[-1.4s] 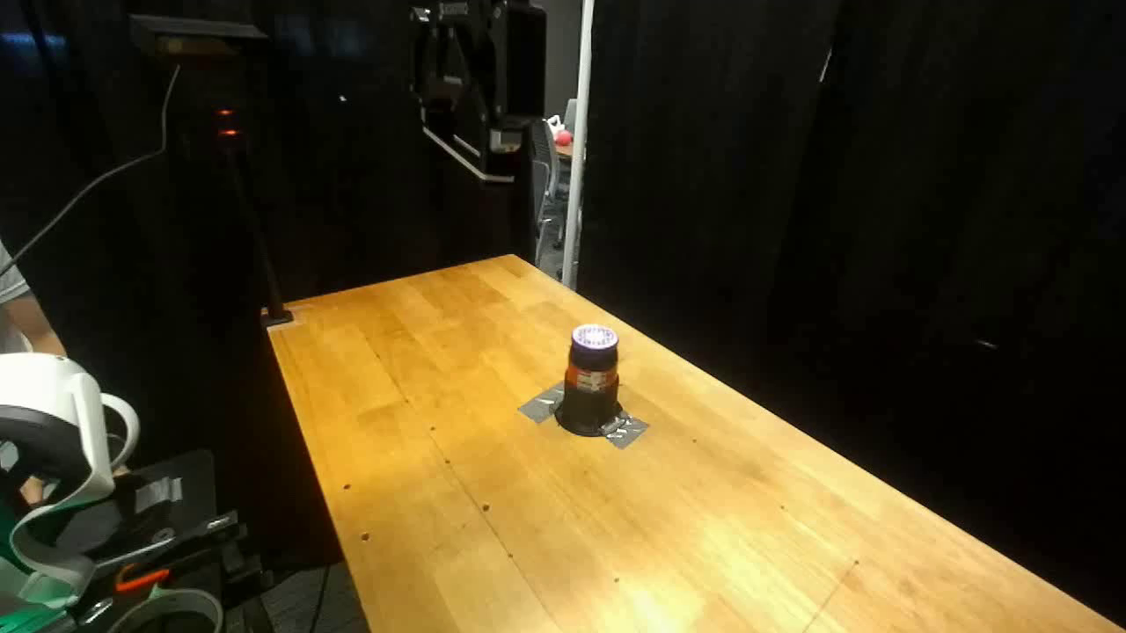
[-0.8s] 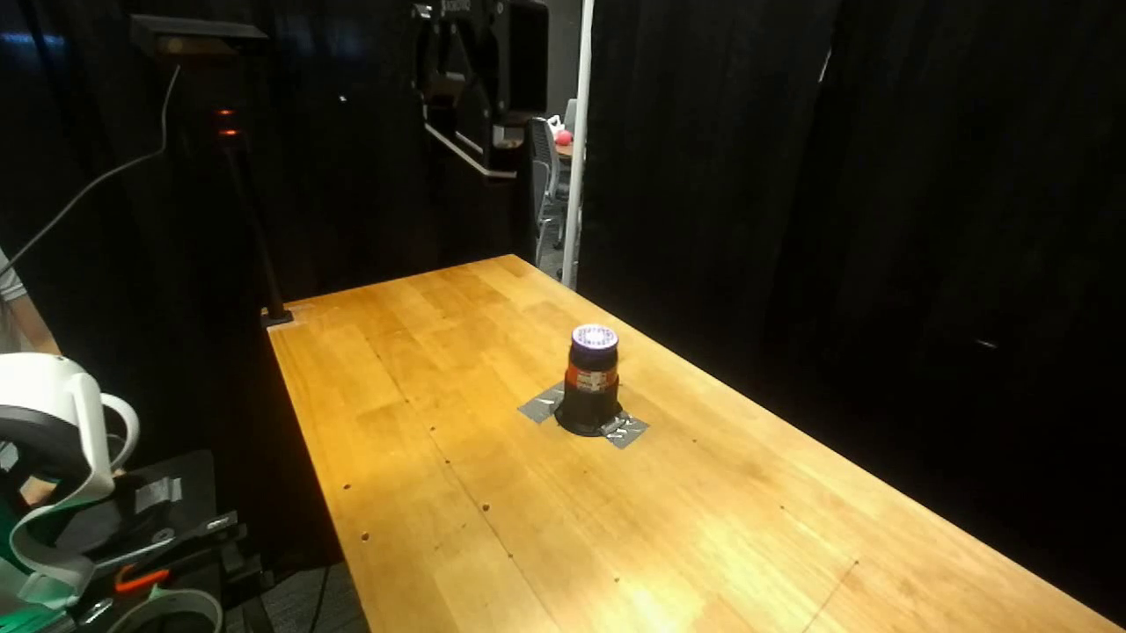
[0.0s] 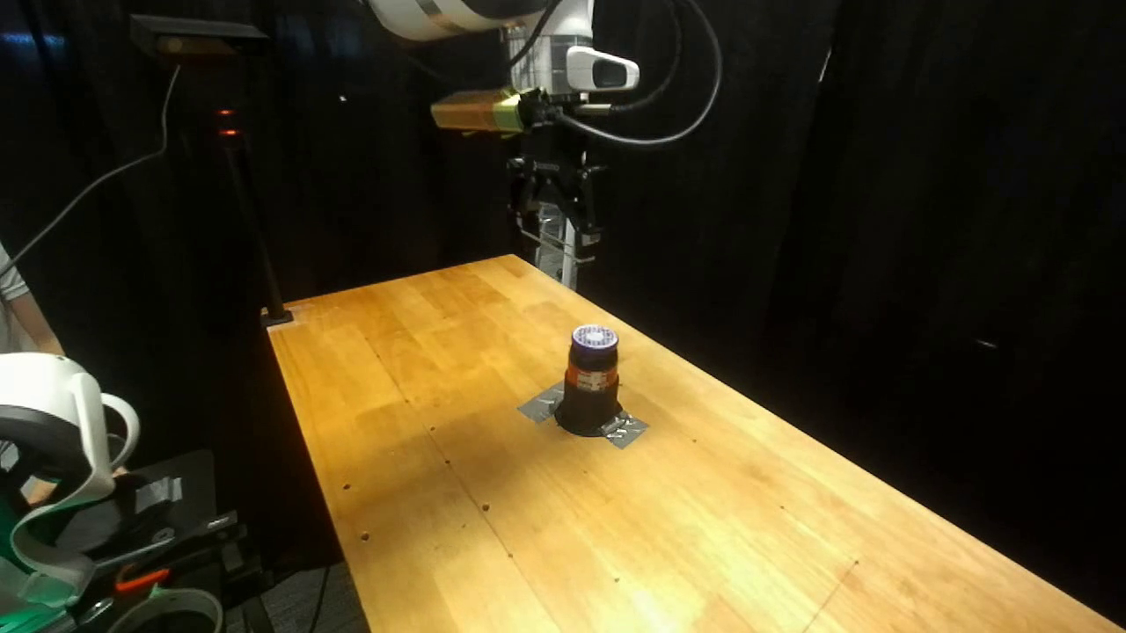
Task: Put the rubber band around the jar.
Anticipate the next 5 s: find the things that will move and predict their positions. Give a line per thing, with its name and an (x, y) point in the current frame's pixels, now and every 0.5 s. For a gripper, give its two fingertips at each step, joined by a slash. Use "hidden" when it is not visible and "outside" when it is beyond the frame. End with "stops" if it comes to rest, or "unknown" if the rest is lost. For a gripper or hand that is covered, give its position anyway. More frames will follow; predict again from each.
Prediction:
thin pale rubber band: (556, 246) (590, 275) (607, 305) (611, 332) (611, 341) (606, 350) (596, 356) (585, 362) stops
gripper: (585, 263)/(535, 248) (615, 286)/(569, 268) (635, 320)/(590, 301) (634, 346)/(590, 326) (633, 354)/(589, 333) (632, 360)/(589, 338) (605, 372)/(564, 345) (583, 385)/(546, 353) (572, 380)/(557, 367) (566, 362)/(561, 357) (559, 354)/(554, 349)

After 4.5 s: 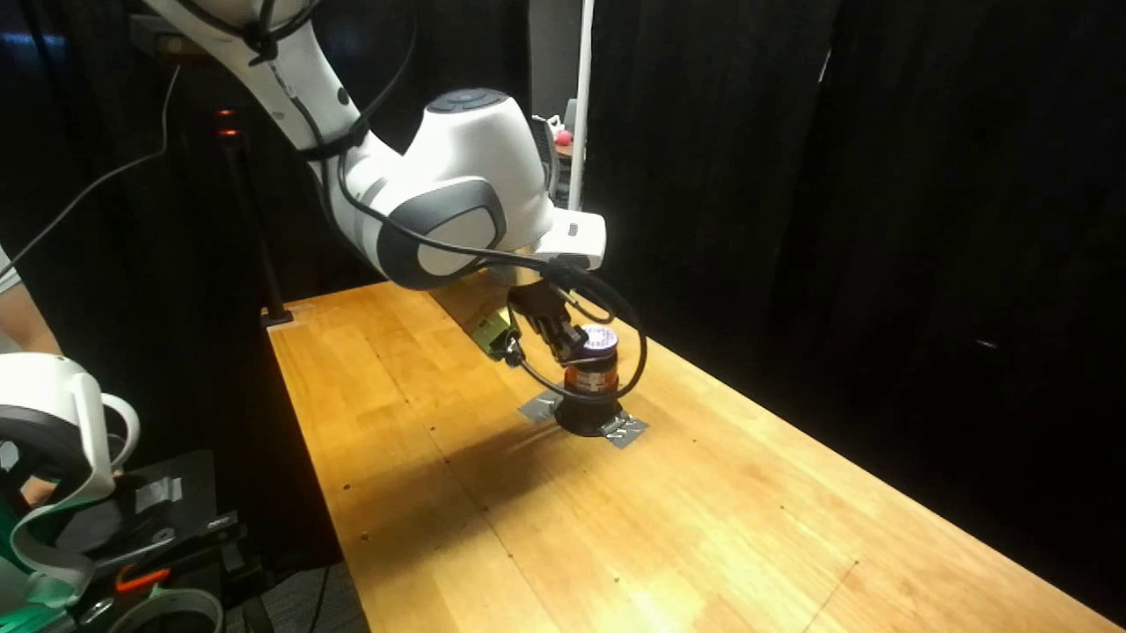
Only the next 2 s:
gripper: (566, 361)/(560, 357) (560, 354)/(554, 350) (559, 359)/(554, 355) (551, 344)/(545, 339) (539, 345)/(531, 339)

